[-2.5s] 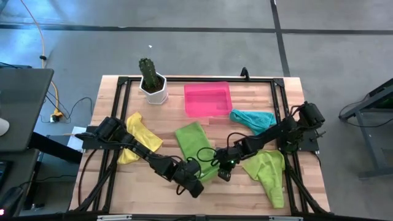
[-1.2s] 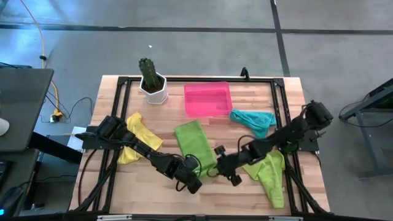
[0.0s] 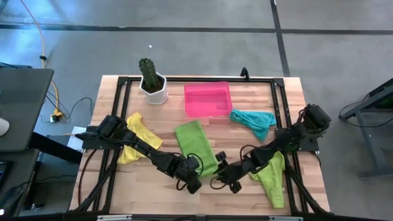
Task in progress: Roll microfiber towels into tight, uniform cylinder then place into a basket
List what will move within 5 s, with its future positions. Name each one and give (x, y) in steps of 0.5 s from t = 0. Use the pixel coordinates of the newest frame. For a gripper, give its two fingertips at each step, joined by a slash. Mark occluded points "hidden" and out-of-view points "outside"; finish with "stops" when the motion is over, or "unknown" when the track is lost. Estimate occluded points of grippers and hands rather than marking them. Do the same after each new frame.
folded green towel: (196, 151) (196, 151) (196, 151) (196, 151) (195, 151) (195, 151) (195, 151) (195, 151) (195, 151) (192, 159) (188, 156)
robot's left gripper: (194, 177)/(195, 177) (194, 177)/(195, 178) (194, 177)/(195, 178) (197, 179)/(197, 180) (197, 177)/(198, 181) (200, 175)/(199, 181) (198, 175)/(198, 181) (196, 176)/(197, 182) (195, 178)/(195, 178) (197, 190)/(197, 190) (188, 182)/(188, 182)
robot's right gripper: (215, 179)/(213, 174) (214, 172)/(212, 167) (215, 170)/(214, 165) (216, 171)/(214, 165) (217, 171)/(215, 165) (216, 171)/(215, 165) (216, 171)/(215, 164) (215, 171)/(215, 164) (215, 171)/(214, 165) (216, 177)/(215, 171) (209, 174)/(208, 168)

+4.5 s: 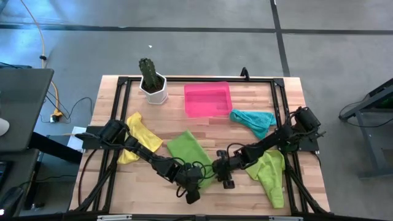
folded green towel: (192, 159) (188, 156) (185, 153) (186, 153) (186, 153) (190, 155) (192, 157) (192, 156) (189, 151) stops
robot's left gripper: (197, 190)/(197, 190) (188, 182)/(188, 182) (186, 178)/(186, 179) (189, 180)/(189, 180) (189, 181)/(189, 181) (188, 183)/(188, 183) (189, 185)/(189, 185) (188, 184)/(188, 184) (189, 179)/(189, 179) (188, 179)/(189, 181) (189, 172)/(188, 177)
robot's right gripper: (216, 177)/(215, 171) (209, 174)/(208, 168) (208, 171)/(205, 165) (209, 176)/(206, 170) (207, 174)/(205, 169) (209, 178)/(209, 177) (209, 179)/(209, 178) (207, 175)/(207, 175) (207, 164)/(207, 164) stops

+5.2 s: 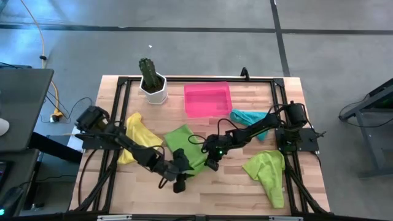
robot's left gripper: (194, 171)/(194, 176) (189, 173)/(190, 178) (186, 175)/(187, 180) (185, 180)/(186, 185) stops
robot's right gripper: (205, 164)/(205, 163) (205, 163)/(205, 163) (204, 163)/(204, 163) (209, 172)/(206, 168) (208, 175)/(205, 171) (209, 175)/(204, 168) (209, 176)/(204, 168) (209, 174)/(204, 167) (207, 169)/(202, 161) stops

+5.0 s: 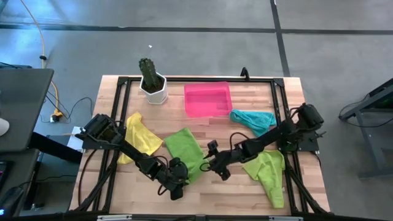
folded green towel: (187, 155) (187, 155) (187, 155) (187, 155) (186, 155) (186, 155) (186, 155) (187, 156) (191, 158) (194, 158) (196, 157)
robot's left gripper: (186, 180)/(187, 184) (187, 180)/(187, 185) (187, 180)/(188, 185) (187, 180)/(188, 185) (187, 180)/(188, 184) (187, 180)/(188, 185) (188, 180)/(188, 185) (188, 181)/(188, 185) (189, 181)/(189, 186) (191, 182)/(191, 187) (194, 175)/(194, 180)
robot's right gripper: (207, 168)/(203, 159) (209, 175)/(204, 166) (208, 173)/(203, 164) (207, 170)/(203, 163) (210, 167)/(206, 158) (209, 174)/(204, 166) (208, 171)/(204, 164) (205, 169)/(204, 165) (210, 175)/(209, 175) (211, 174)/(211, 174) (212, 171)/(212, 171)

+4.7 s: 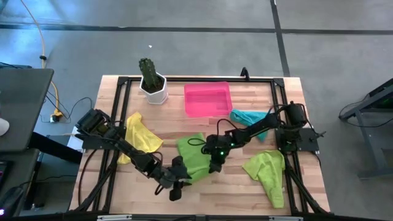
folded green towel: (195, 158) (196, 157) (196, 157) (196, 158) (196, 158) (196, 158) (196, 158) (197, 159) (200, 163) (204, 158) (204, 153)
robot's right gripper: (211, 173)/(211, 173) (211, 171)/(212, 170) (211, 170)/(211, 170) (210, 171)/(209, 168) (211, 174)/(207, 169) (213, 176)/(209, 171) (213, 173)/(210, 169) (212, 171)/(212, 170) (217, 178)/(217, 178) (216, 173)/(216, 173) (212, 170)/(212, 170)

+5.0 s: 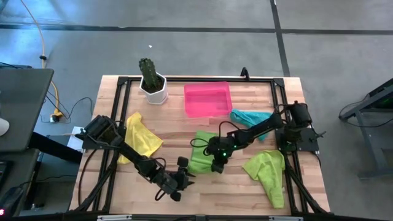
folded green towel: (204, 153) (205, 157) (205, 160) (205, 161) (204, 163) (204, 168) (204, 168) (203, 168) (206, 167) (211, 166) (215, 165)
robot's left gripper: (196, 177)/(195, 182) (194, 176)/(192, 181) (196, 179)/(194, 184) (194, 177)/(191, 185) (193, 183)/(191, 191) (194, 185)/(193, 193) (193, 185)/(193, 193) (193, 186)/(193, 193) (196, 189)/(194, 197) (197, 191)/(194, 198) (204, 165)/(203, 171)
robot's right gripper: (212, 170)/(212, 170) (214, 176)/(214, 176) (216, 178)/(216, 178) (216, 179)/(216, 179) (217, 181)/(215, 177) (222, 185)/(217, 179) (218, 187)/(214, 180) (216, 182)/(215, 178) (218, 183)/(218, 183) (217, 183)/(217, 183) (221, 183)/(221, 183)

